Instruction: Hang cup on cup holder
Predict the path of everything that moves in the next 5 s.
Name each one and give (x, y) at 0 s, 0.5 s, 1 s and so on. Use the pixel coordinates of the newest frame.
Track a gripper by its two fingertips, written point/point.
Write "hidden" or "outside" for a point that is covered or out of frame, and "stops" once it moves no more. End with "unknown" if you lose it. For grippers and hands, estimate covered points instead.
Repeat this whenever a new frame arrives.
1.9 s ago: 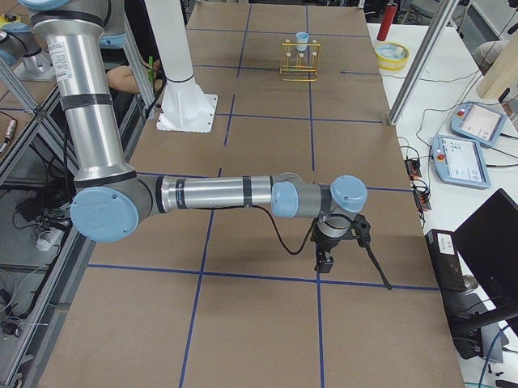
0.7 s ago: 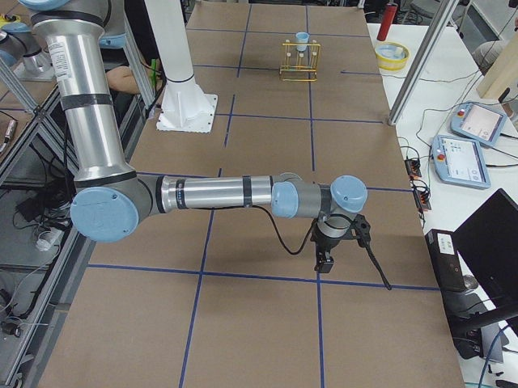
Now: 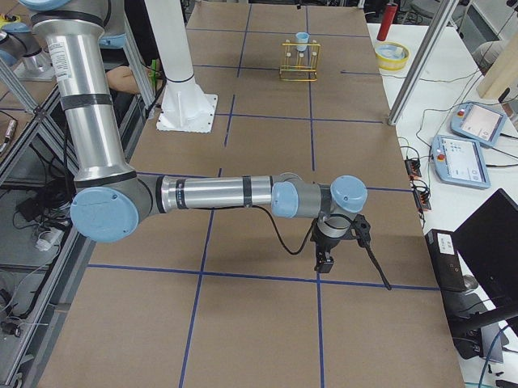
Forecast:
robot's left gripper: (298, 3)/(298, 12) (293, 15)/(294, 24) (289, 30)/(291, 38) (289, 35)/(293, 42) (291, 34)/(295, 41) (294, 35)/(299, 42) (298, 38)/(303, 45) (299, 41)/(304, 48) stops

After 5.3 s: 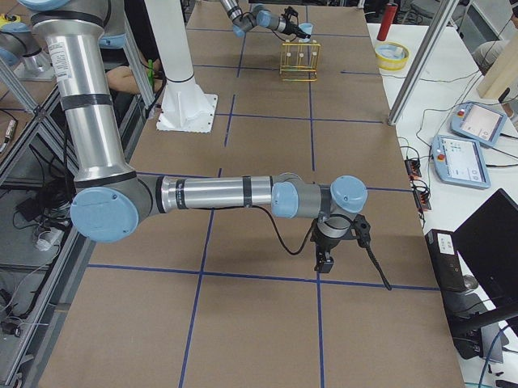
light blue cup: (305, 32) (302, 20) (299, 8) (297, 2) (297, 0) (297, 5) (297, 11) (295, 18) (294, 24) (293, 28) (292, 32)
robot's left gripper: (304, 35)/(308, 39) (300, 17)/(303, 19) (300, 12)/(302, 7) (297, 9)/outside (297, 8)/outside (298, 12)/(303, 1) (298, 18)/(300, 11) (296, 24)/(298, 17) (297, 32)/(299, 26) (296, 37)/(297, 30) (294, 39)/(296, 33)

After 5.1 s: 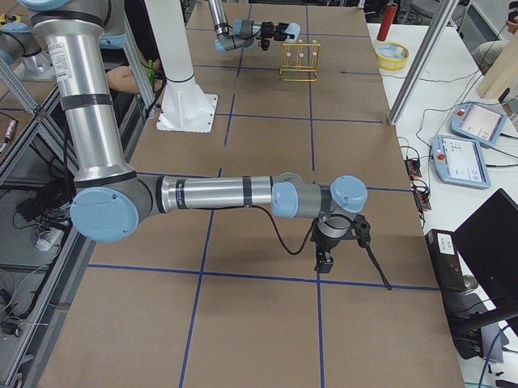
light blue cup: (292, 33) (291, 38) (290, 43) (289, 47) stops
robot's left gripper: (294, 39)/(295, 33) (293, 40)/(295, 32) (291, 38)/(294, 29) (287, 31)/(292, 19) (289, 26)/(296, 9) (298, 19)/(305, 1) (305, 7)/outside outside outside outside outside

